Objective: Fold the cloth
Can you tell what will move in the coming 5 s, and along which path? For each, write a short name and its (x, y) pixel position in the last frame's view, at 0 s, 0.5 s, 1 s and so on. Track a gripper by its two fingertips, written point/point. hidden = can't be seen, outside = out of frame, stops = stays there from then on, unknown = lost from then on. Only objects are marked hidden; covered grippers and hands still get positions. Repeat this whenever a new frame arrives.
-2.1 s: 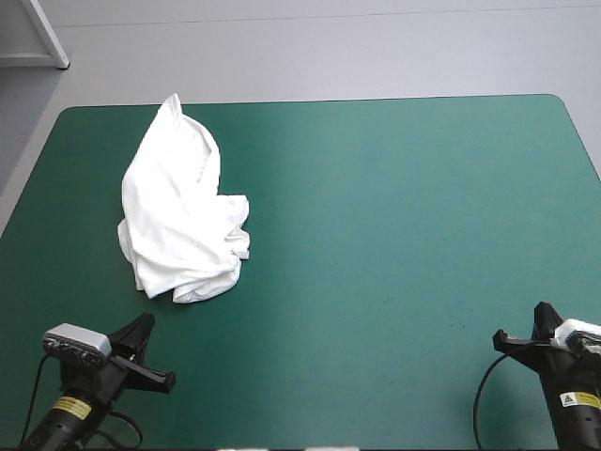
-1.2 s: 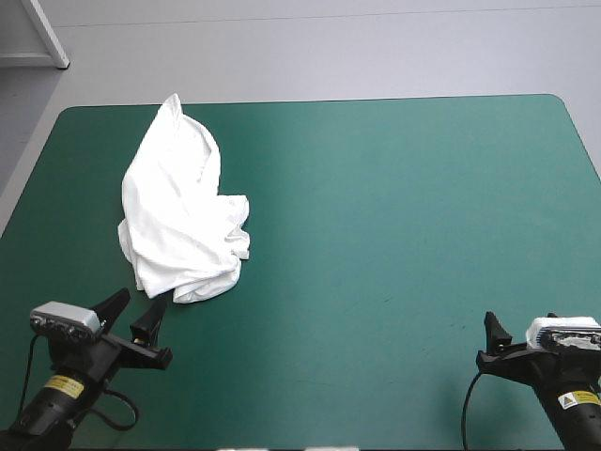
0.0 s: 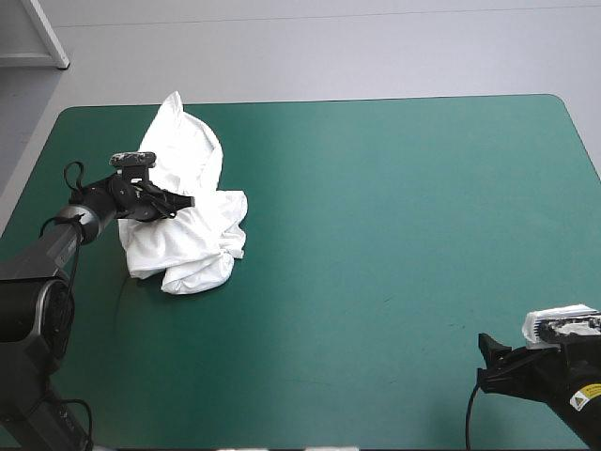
white T-shirt: (183, 208) (247, 235) (310, 262) (359, 283) stops
left gripper: (156, 200)/(161, 200) (231, 220)/(237, 227) (305, 240)/(313, 254) (349, 233)/(363, 265) (257, 222)/(285, 251) (210, 299)/(239, 322) (268, 310)/(284, 329) (282, 321)/(289, 327) (285, 324)/(289, 328) (285, 324)/(289, 328) (283, 313)/(287, 317)
right gripper: (482, 335)/(545, 328) (490, 334)/(552, 329) (499, 333)/(560, 329) (505, 330)/(565, 328) (501, 309)/(558, 308) (498, 300)/(552, 299) (488, 279)/(537, 278) (460, 204)/(500, 202) (429, 186)/(458, 187) (415, 198)/(435, 199) (420, 190)/(425, 191)

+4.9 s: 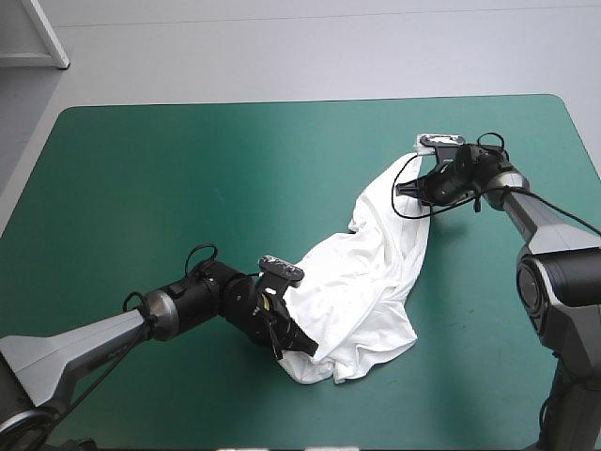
white T-shirt: (360, 283) (342, 259) (294, 175) (282, 166) (311, 229) (300, 240) (300, 235) stops
left gripper: (285, 324)/(289, 328) (256, 265)/(261, 270) (150, 161)/(156, 166) (105, 145)/(112, 151) (187, 186)/(193, 192) (242, 185)/(247, 189) (243, 167)/(257, 172) (212, 186)/(244, 196) (204, 278)/(237, 290) (262, 329)/(288, 347) (278, 349)/(283, 353)
right gripper: (421, 199)/(425, 200) (436, 158)/(441, 158) (518, 100)/(524, 100) outside (525, 131)/(531, 130) (472, 152)/(477, 151) (438, 163)/(454, 162) (447, 178)/(483, 177) (477, 214)/(520, 214) (479, 224)/(523, 225) (471, 207)/(508, 208)

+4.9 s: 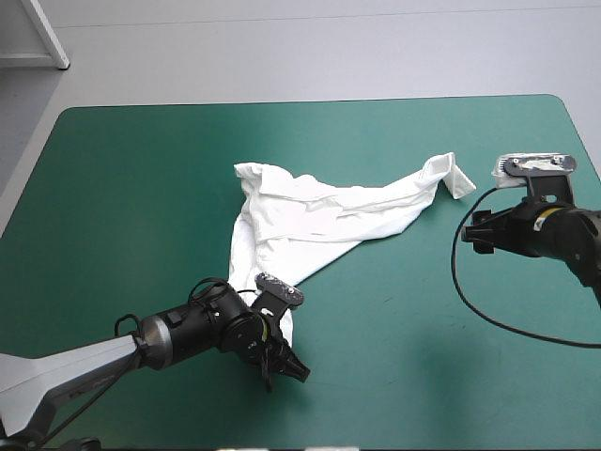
white T-shirt: (300, 235) (300, 235) (310, 229) (319, 222) (329, 216) (308, 238) (322, 240) (357, 230) (376, 212) (363, 200) (362, 200)
left gripper: (278, 349)/(283, 353) (280, 350)/(284, 353) (273, 333)/(277, 337) (267, 316)/(271, 320) (260, 299)/(265, 304) (74, 151)/(79, 157) (47, 89)/(52, 95) (124, 82)/(129, 86) (192, 73)/(197, 76) (229, 107)/(234, 110) (230, 115)/(253, 122)
right gripper: (476, 215)/(517, 215) (455, 181)/(478, 183) (465, 171)/(481, 173) (475, 162)/(486, 164) (485, 153)/(490, 154) outside outside outside outside (502, 119)/(507, 119) (481, 120)/(506, 122)

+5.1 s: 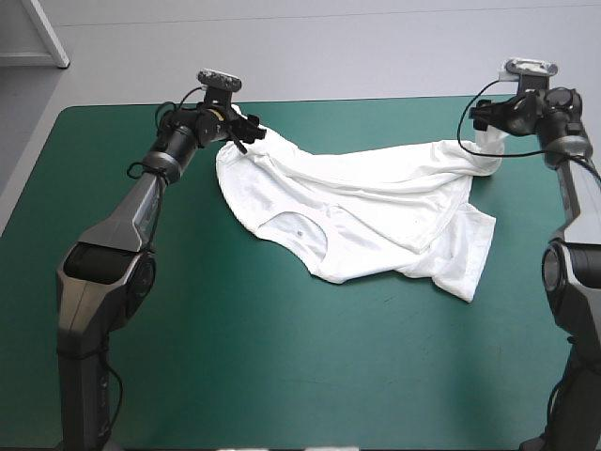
white T-shirt: (362, 200) (364, 200) (364, 200) (364, 200) (364, 200) (365, 199) (365, 199) (365, 198) (417, 136) (342, 130) (327, 173)
left gripper: (228, 115)/(256, 123) (179, 87)/(215, 95) (141, 115)/(176, 120) (184, 141)/(211, 142) (210, 158)/(233, 156) (229, 164)/(238, 163) (236, 165)/(240, 165) (235, 162)/(239, 162) (165, 41)/(171, 45) outside outside
right gripper: (479, 116)/(509, 119) (491, 108)/(533, 115) (470, 206)/(512, 212) (464, 269)/(504, 272) (461, 298)/(498, 299) (455, 290)/(490, 289) (439, 277)/(465, 276) (444, 270)/(451, 270) outside outside outside

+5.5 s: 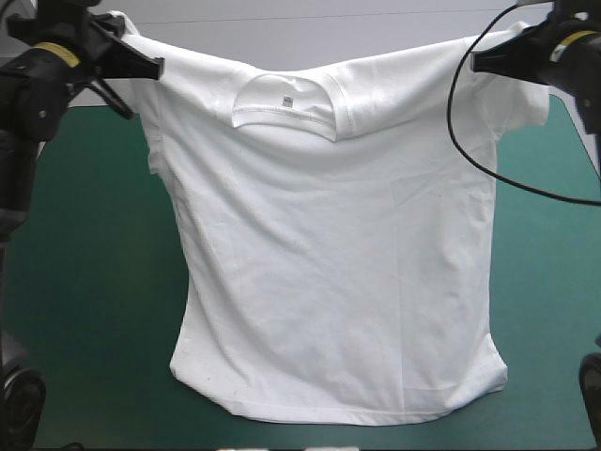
white T-shirt: (332, 224) (332, 241) (332, 249) (332, 249) (332, 249) (332, 249) (332, 249) (332, 249) (332, 249) (321, 193) (309, 136)
left gripper: (116, 21)/(122, 24) (196, 83)/(210, 87) (189, 107)/(219, 113) (164, 112)/(197, 117) (179, 149)/(208, 153) (194, 186)/(219, 189) (203, 201)/(222, 203) (207, 201)/(219, 202) (212, 201)/(217, 202) (163, 138)/(168, 140) (112, 75)/(118, 77)
right gripper: (520, 33)/(527, 32) (440, 96)/(454, 95) (438, 114)/(471, 114) (459, 117)/(496, 117) (461, 150)/(498, 150) (463, 182)/(499, 182) (457, 191)/(487, 191) (445, 185)/(465, 185) (434, 179)/(444, 180) (469, 126)/(477, 126) (505, 72)/(511, 72)

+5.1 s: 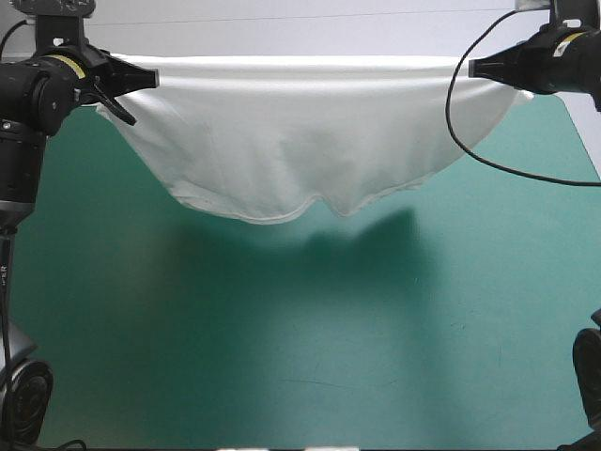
white T-shirt: (306, 125) (298, 107) (290, 91) (303, 142) (310, 193) (311, 245) (312, 261) stops
left gripper: (102, 62)/(108, 64) (110, 38)/(115, 40) (118, 17)/(123, 19) (154, 116)/(159, 117) (168, 209)/(173, 210) (153, 296)/(158, 297) (145, 304)/(172, 309) (111, 242)/(147, 243) (119, 242)/(145, 242) (133, 253)/(148, 252) (145, 262)/(150, 260)
right gripper: (512, 61)/(517, 61) (492, 37)/(497, 37) (472, 16)/(477, 16) (454, 118)/(459, 118) (450, 214)/(455, 214) (463, 302)/(469, 302) (445, 300)/(476, 300) (445, 237)/(479, 239) (449, 232)/(484, 234) (454, 238)/(490, 239) (458, 242)/(494, 242)

